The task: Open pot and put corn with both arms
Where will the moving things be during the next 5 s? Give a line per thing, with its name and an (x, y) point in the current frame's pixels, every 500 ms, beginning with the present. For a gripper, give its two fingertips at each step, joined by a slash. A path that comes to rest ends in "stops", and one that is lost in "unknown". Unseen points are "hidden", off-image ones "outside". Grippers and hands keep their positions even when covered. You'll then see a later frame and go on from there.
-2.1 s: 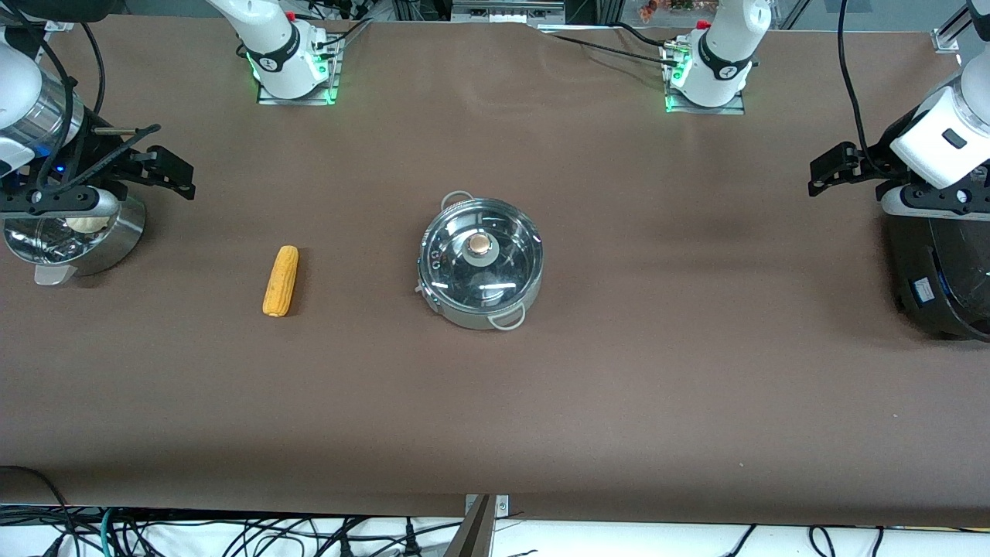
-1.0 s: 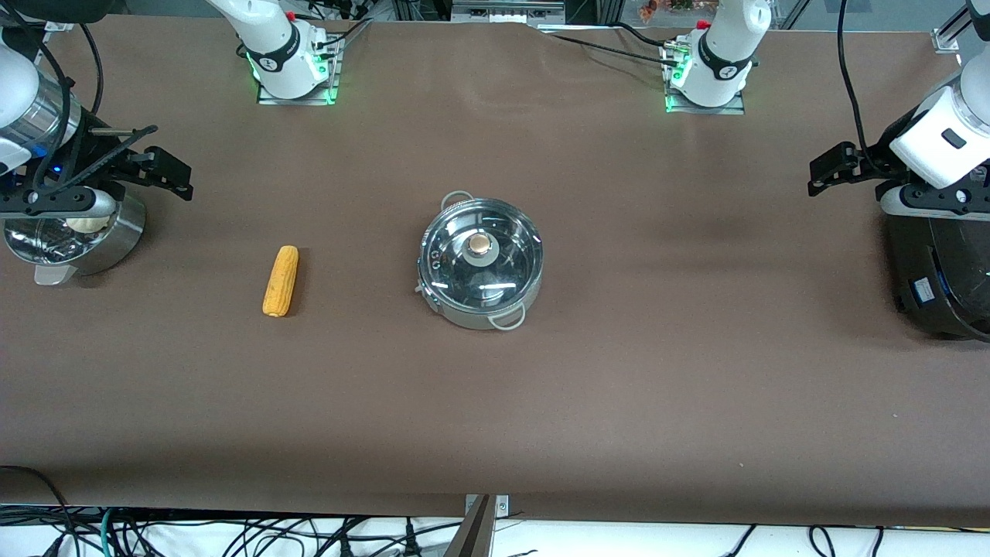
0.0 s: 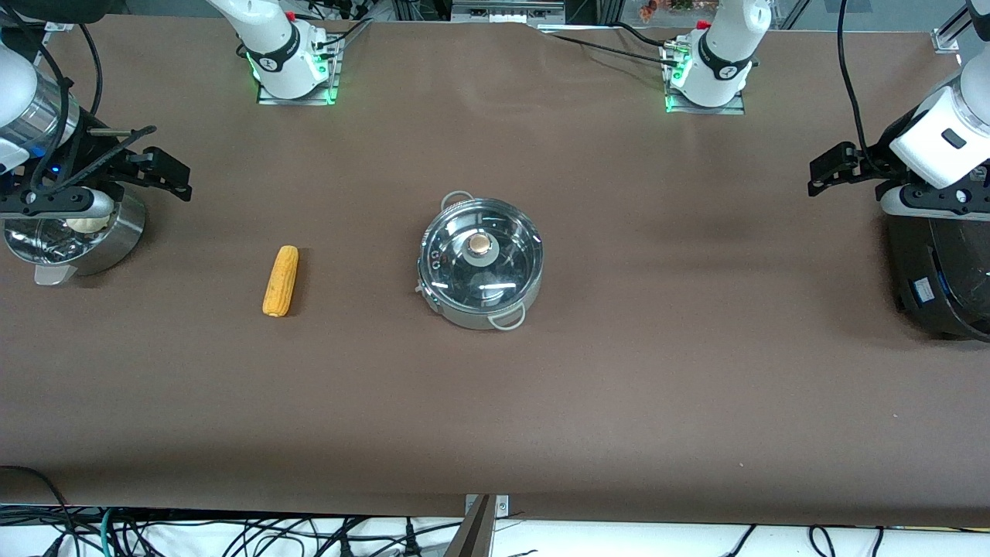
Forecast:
glass pot lid with knob: (481, 252) (481, 252) (481, 252) (481, 252) (481, 252) (481, 252) (481, 252) (481, 252) (482, 252) (492, 247) (540, 240)
robot's left gripper: (813, 189)/(876, 193) (801, 184)/(863, 188) (720, 180)/(780, 190) (586, 206)/(642, 210) (494, 222)/(545, 217) (467, 238)/(514, 234) (458, 241)/(504, 237) (460, 246)/(497, 243) (467, 247)/(491, 245) (475, 241)/(499, 240) (509, 214)/(536, 210)
robot's right gripper: (124, 195)/(186, 195) (124, 195)/(186, 195) (124, 195)/(186, 195) (124, 195)/(185, 195) (124, 195)/(185, 194) (123, 195)/(184, 195) (120, 195)/(181, 195) (120, 195)/(181, 196) (117, 199)/(177, 200) (128, 208)/(186, 209) (173, 247)/(224, 248)

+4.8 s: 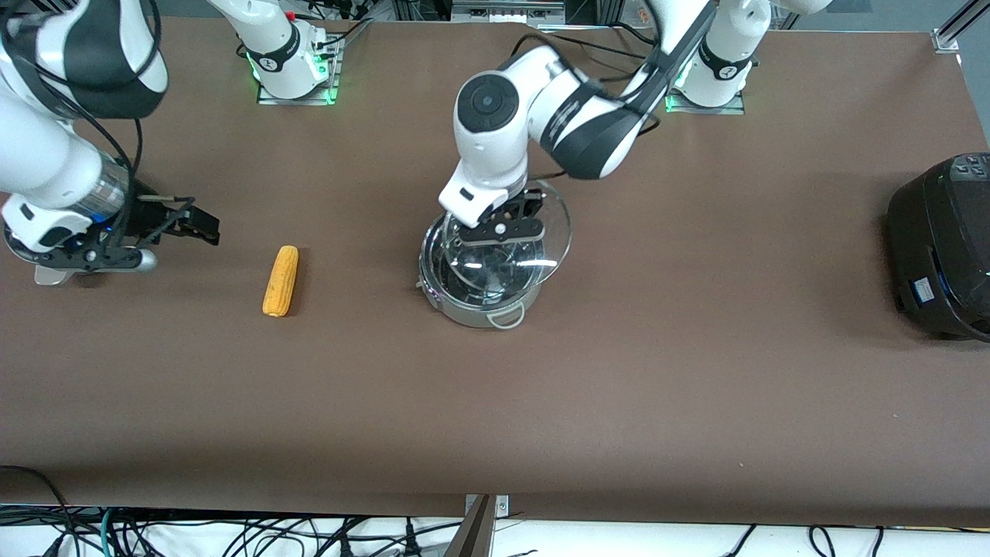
yellow corn cob: (280, 280) (280, 280) (280, 280) (280, 280) (278, 284) (263, 291) (315, 275) (394, 250) (426, 255) (458, 261) (487, 266)
glass pot lid with knob: (506, 237) (603, 247) (725, 281) (743, 290) (727, 298) (720, 301) stops
robot's left gripper: (487, 225)/(513, 223) (581, 233)/(611, 231) (718, 272)/(746, 278) (737, 285)/(760, 294) (719, 290)/(740, 299) (711, 285)/(745, 301) (742, 253)/(789, 271) (753, 212)/(811, 224) (819, 191)/(884, 195) (813, 189)/(875, 192) (813, 189)/(876, 192)
robot's right gripper: (158, 237)/(212, 238) (208, 263)/(254, 263) (247, 281)/(287, 281) (261, 281)/(297, 281) (272, 282)/(290, 283) (251, 294)/(263, 294) (289, 284)/(303, 283) (392, 241)/(408, 242) (462, 228)/(481, 228) (472, 253)/(493, 253) (465, 257)/(496, 256)

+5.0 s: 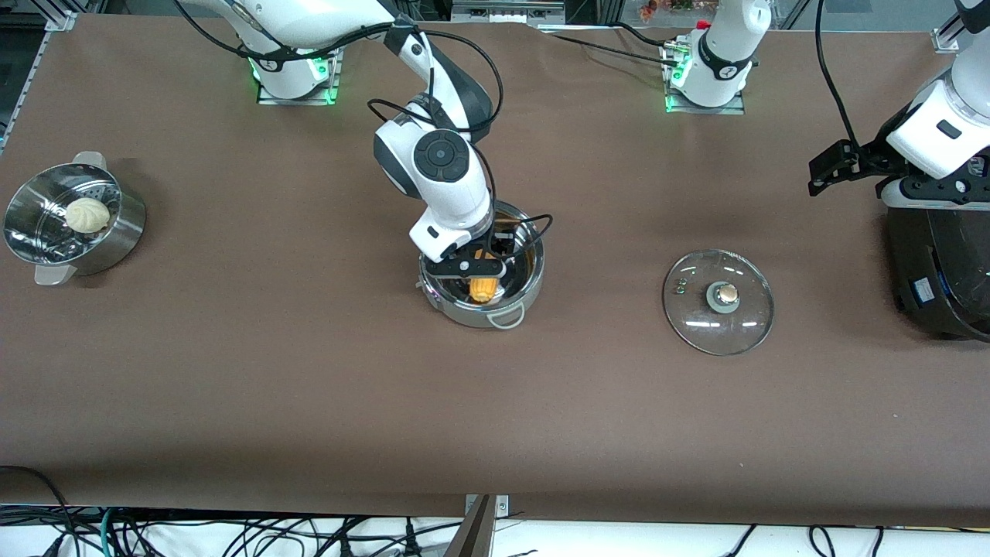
robot's left gripper: (813, 189)/(876, 192) (814, 189)/(876, 191) (816, 188)/(878, 190) (844, 189)/(906, 186) (841, 188)/(903, 186) (841, 188)/(904, 186) (840, 190)/(903, 189) (843, 192)/(908, 190) (852, 192)/(918, 189) stops
robot's right gripper: (465, 256)/(496, 256) (423, 269)/(462, 270) (324, 259)/(377, 258) (221, 190)/(279, 191) (123, 183)/(183, 180) (130, 181)/(190, 177) (130, 181)/(190, 177) (121, 180)/(182, 177) stops

